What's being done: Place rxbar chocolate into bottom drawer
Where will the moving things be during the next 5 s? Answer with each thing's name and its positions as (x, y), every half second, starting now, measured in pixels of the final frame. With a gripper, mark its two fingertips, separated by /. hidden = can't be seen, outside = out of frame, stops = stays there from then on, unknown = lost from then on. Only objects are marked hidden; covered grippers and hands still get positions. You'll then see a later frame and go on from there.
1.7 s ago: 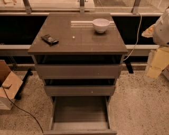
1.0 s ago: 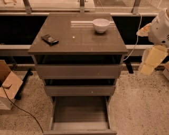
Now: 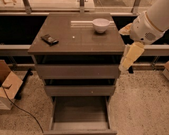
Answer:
robot gripper with yellow fingers: (121, 69)/(120, 32) (113, 64)/(110, 30) (108, 62)/(106, 29) (104, 61)/(103, 29) (95, 58)/(95, 29) (87, 55)/(88, 29) (78, 54)/(81, 30) (72, 53)/(75, 30) (68, 52)/(72, 30) (62, 51)/(66, 30) (57, 50)/(60, 29)

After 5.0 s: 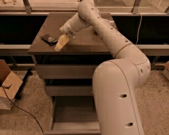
black rxbar chocolate bar: (50, 40) (50, 40) (50, 40) (50, 40) (49, 40) (49, 41) (48, 43) (48, 44) stops
robot gripper with yellow fingers: (57, 50)/(60, 29) (53, 49)/(56, 28) (52, 49)/(54, 29) (52, 50)/(54, 31) (51, 50)/(52, 34) (49, 49)/(49, 37) (48, 49)/(48, 39) (48, 48)/(47, 41) stops

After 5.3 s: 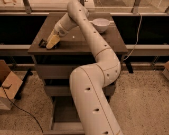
black rxbar chocolate bar: (48, 45) (48, 45) (48, 45) (48, 45) (48, 45) (48, 44) (49, 40) (49, 38) (52, 39) (58, 42) (64, 51)
robot gripper with yellow fingers: (48, 48)/(47, 41) (48, 48)/(50, 35) (49, 49)/(52, 30) (49, 49)/(51, 32) (48, 49)/(51, 35) (48, 47)/(49, 38) (47, 43)/(47, 38) (47, 41)/(47, 35) (49, 42)/(49, 36) (55, 46)/(55, 39) (62, 55)/(62, 47)

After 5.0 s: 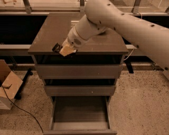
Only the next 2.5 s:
black rxbar chocolate bar: (64, 51) (73, 64) (81, 78) (86, 82) (85, 95) (83, 108)
robot gripper with yellow fingers: (62, 55)/(62, 47) (70, 68)/(71, 60) (79, 82)/(80, 73) (83, 85)/(84, 77) (86, 87)/(86, 83) (88, 89)/(87, 86)

